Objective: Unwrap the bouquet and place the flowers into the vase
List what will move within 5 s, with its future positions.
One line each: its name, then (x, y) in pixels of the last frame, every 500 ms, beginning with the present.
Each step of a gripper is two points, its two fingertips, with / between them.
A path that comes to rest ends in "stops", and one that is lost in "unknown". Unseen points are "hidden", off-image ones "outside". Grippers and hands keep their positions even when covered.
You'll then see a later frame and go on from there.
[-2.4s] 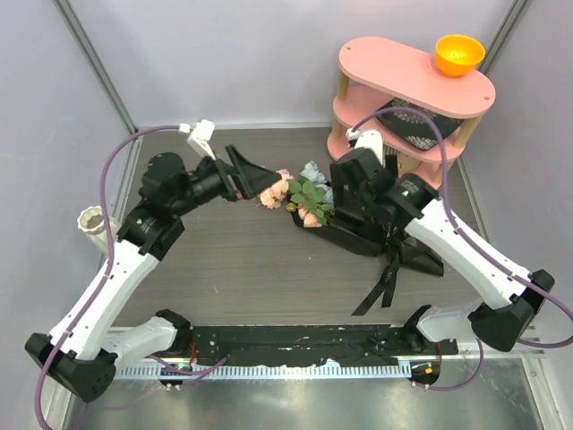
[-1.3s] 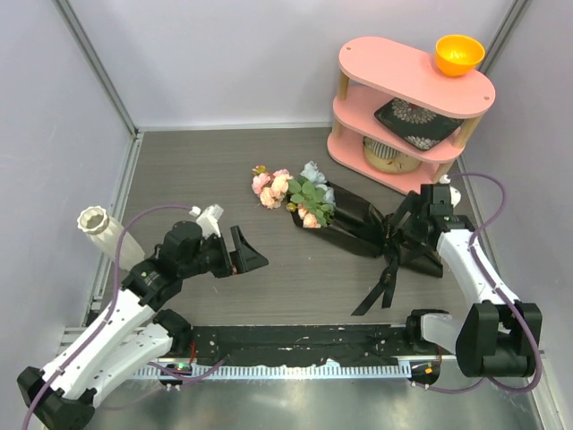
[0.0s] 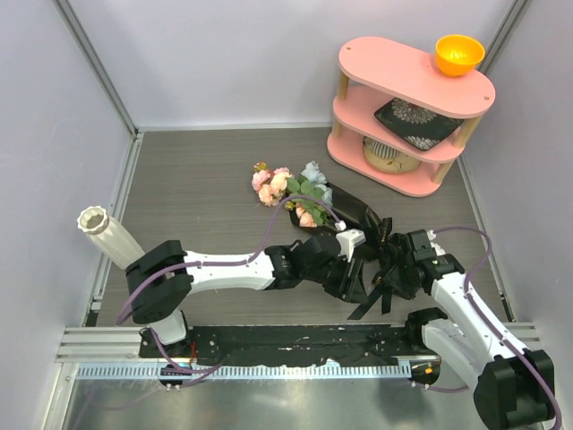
black ribbon with gold lettering: (379, 270) (377, 270) (376, 270) (376, 270) (375, 270) (374, 269) (372, 263) stops
robot's left gripper: (355, 293)/(367, 299) (352, 304)/(364, 312) (356, 295)/(368, 304) (346, 301)/(358, 310) (347, 300)/(360, 309) (345, 298)/(361, 309) (345, 283)/(364, 297) (357, 294)/(358, 295) stops
robot's right gripper: (385, 284)/(394, 292) (384, 282)/(389, 285) (390, 274)/(390, 274) (387, 277)/(393, 281) (376, 285)/(387, 290) (377, 286)/(377, 286) (372, 268)/(372, 268) (372, 263)/(373, 263) (369, 260)/(371, 261) (366, 271)/(375, 275) (372, 275)/(383, 282)

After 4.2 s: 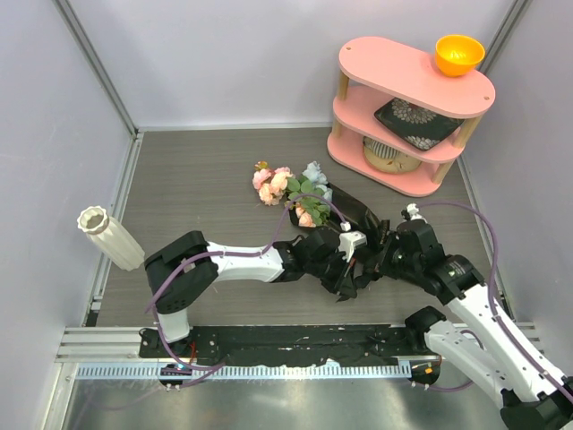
flower bouquet in black wrapping: (343, 218) (343, 218) (343, 218) (343, 218) (343, 218) (343, 218) (343, 218) (343, 219) (343, 221) (345, 220) (358, 190)
black ribbon with gold lettering: (371, 260) (371, 260) (371, 260) (372, 260) (373, 259) (373, 259) (373, 259) (375, 257) (384, 245) (390, 236) (401, 214)
robot's left gripper: (355, 295)/(356, 295) (356, 295)/(356, 295) (357, 297)/(357, 297) (358, 300)/(359, 300) (359, 297)/(360, 298) (365, 291)/(365, 292) (365, 292)/(365, 292) (354, 303)/(355, 303) (343, 312)/(343, 312) (341, 328)/(342, 329) (319, 348)/(319, 348)
robot's right gripper: (367, 264)/(368, 264) (367, 272)/(378, 277) (372, 271)/(379, 279) (368, 272)/(373, 279) (371, 270)/(383, 279) (367, 273)/(375, 279) (368, 274)/(368, 274) (387, 248)/(387, 248) (434, 167)/(434, 167) (489, 66)/(489, 66) (513, 4)/(513, 4)

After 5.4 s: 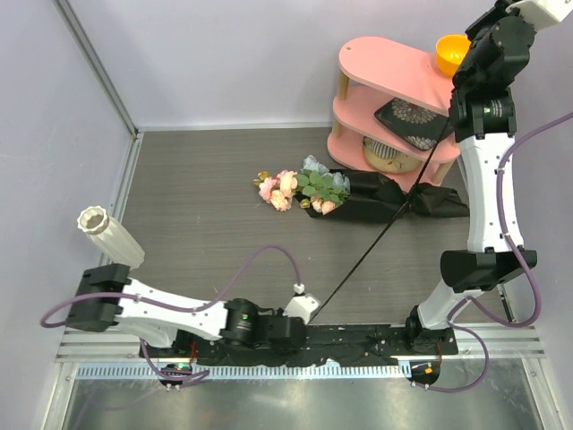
flower bouquet in black wrapping: (359, 191) (361, 194) (359, 202) (357, 207) (354, 220) stops
black ribbon with gold lettering: (397, 216) (383, 223) (396, 219) (365, 232) (345, 229) (345, 241) (329, 227) (337, 222) stops
robot's left gripper: (292, 349)/(293, 350) (260, 344)/(261, 344) (288, 275)/(288, 275) (315, 237)/(315, 238) (299, 249)/(299, 249) (329, 238)/(329, 238) (378, 155)/(378, 155) (389, 116)/(390, 116) (404, 71)/(404, 71) (388, 96)/(401, 93) (359, 182)/(371, 185)
robot's right gripper: (506, 2)/(506, 2) outside (450, 42)/(450, 42) (302, 164)/(302, 164) (291, 173)/(291, 173) (302, 225)/(325, 228) (413, 228)/(429, 241) (408, 240)/(408, 241) (365, 229)/(379, 235) (384, 175)/(398, 182) (392, 214)/(401, 218)

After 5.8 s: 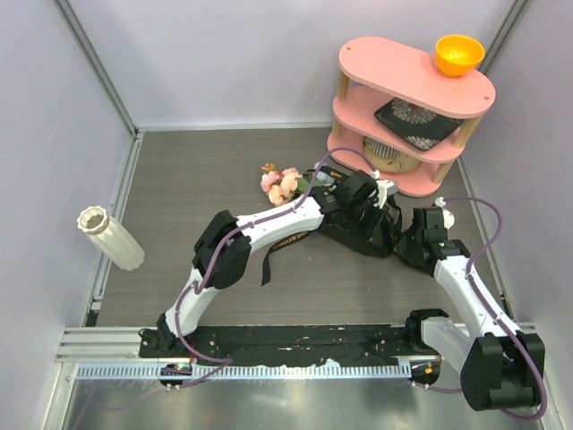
robot's left gripper: (378, 243)/(383, 245) (393, 231)/(395, 231) (368, 251)/(369, 252) (361, 256)/(362, 257) (363, 256)/(367, 258) (405, 232)/(411, 235) (392, 228)/(393, 228) (387, 235)/(388, 235) (384, 234)/(385, 234) stops
robot's right gripper: (399, 249)/(399, 249) (402, 233)/(402, 233) (406, 249)/(406, 249) (416, 249)/(417, 250) (395, 246)/(397, 248) (407, 247)/(408, 248) (405, 251)/(405, 251) (403, 250)/(406, 253) (404, 237)/(409, 240) (405, 242)/(411, 246) (404, 240)/(407, 242)

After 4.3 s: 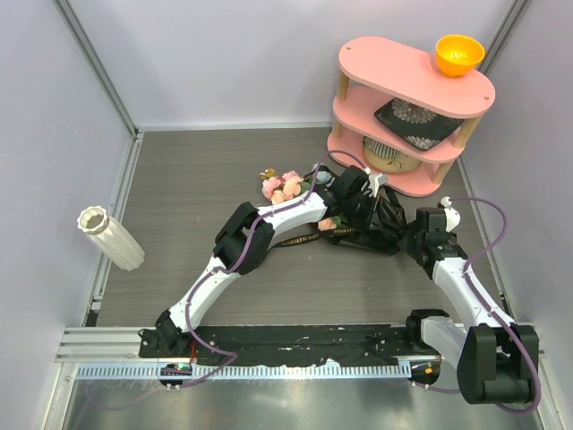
black ribbon with gold lettering: (335, 224) (335, 224) (333, 222) (339, 222) (344, 222) (357, 221) (364, 220) stops
robot's left gripper: (383, 234)/(384, 234) (381, 233)/(382, 233) (379, 234)/(380, 235) (380, 235)/(381, 235) (376, 238)/(377, 238) (373, 237)/(378, 238) (390, 235)/(394, 235) (385, 245)/(386, 246) (383, 243)/(388, 244) (382, 237)/(386, 238) (377, 240)/(380, 240)
robot's right gripper: (404, 241)/(409, 245) (404, 241)/(409, 244) (401, 240)/(401, 240) (401, 239)/(401, 239) (398, 247)/(398, 247) (394, 249)/(394, 250) (395, 246)/(400, 250) (392, 250)/(395, 253) (393, 255)/(394, 256) stops

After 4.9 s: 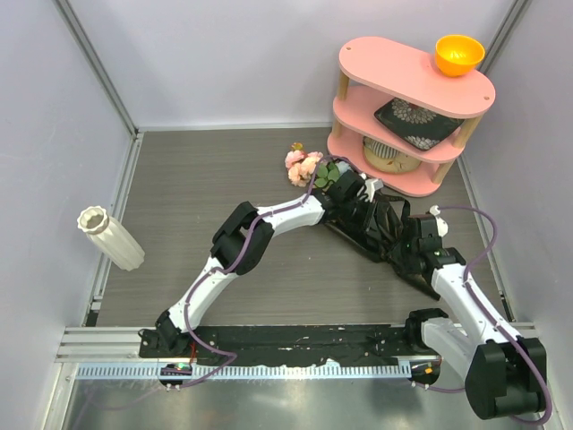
black ribbon with gold lettering: (364, 220) (364, 220) (366, 221) (373, 223) (383, 225) (393, 227) (382, 232) (364, 241) (362, 242) (356, 238) (356, 238)
robot's left gripper: (378, 239)/(381, 240) (376, 238)/(377, 238) (374, 237)/(374, 237) (374, 234)/(375, 234) (375, 231)/(376, 232) (373, 234)/(373, 234) (371, 212)/(381, 215) (304, 193)/(320, 206) (356, 222)/(364, 254) (350, 208)/(369, 231) (363, 229)/(374, 255)
robot's right gripper: (389, 254)/(393, 256) (393, 253)/(393, 253) (400, 243)/(400, 243) (420, 192)/(420, 192) (468, 125)/(468, 125) outside (409, 126)/(409, 126) (399, 153)/(399, 153) (381, 159)/(381, 159) stops

